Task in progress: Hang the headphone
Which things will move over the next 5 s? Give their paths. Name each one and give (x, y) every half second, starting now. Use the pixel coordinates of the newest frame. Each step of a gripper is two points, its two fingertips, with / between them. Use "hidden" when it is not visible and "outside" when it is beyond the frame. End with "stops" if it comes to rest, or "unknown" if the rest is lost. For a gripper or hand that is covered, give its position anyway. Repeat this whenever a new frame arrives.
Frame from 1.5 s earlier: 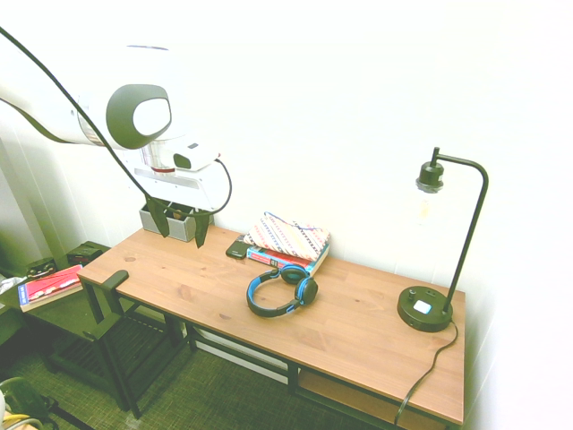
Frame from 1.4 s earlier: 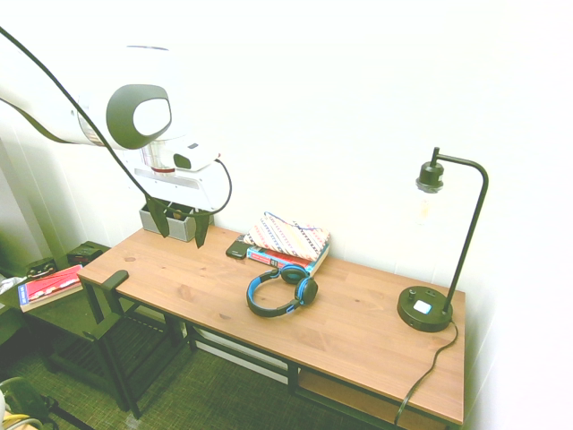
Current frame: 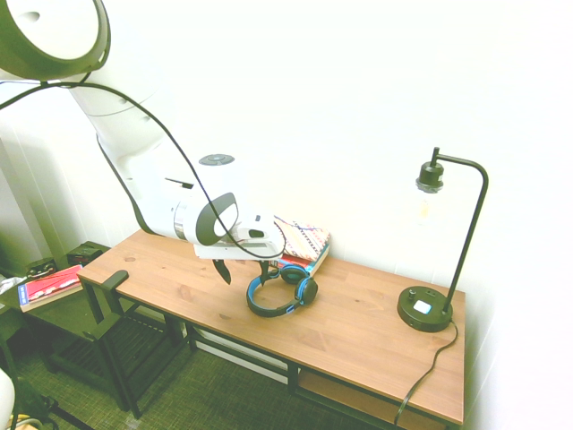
black and blue headphones: (283, 290) (283, 290) (283, 291) (283, 288) (279, 277) (241, 259) (125, 250) (78, 287) (65, 326) (81, 331) (99, 336)
gripper: (262, 281)/(232, 280) (267, 291)/(237, 289) (263, 294)/(245, 292) (255, 296)/(250, 295) (252, 292)/(251, 291) (213, 243)/(212, 243) (89, 232)/(88, 232) (53, 275)/(53, 274) (48, 307)/(47, 306) (74, 314)/(73, 313) (85, 315)/(84, 314)

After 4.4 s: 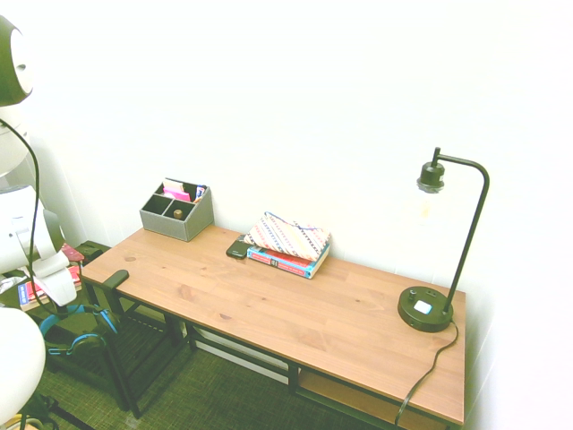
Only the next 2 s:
black and blue headphones: (78, 331) (95, 335) (118, 343) stops
gripper: (66, 314)/(65, 313) (82, 316)/(82, 315) (91, 319)/(89, 316) (93, 288)/(80, 282) (163, 216)/(136, 209)

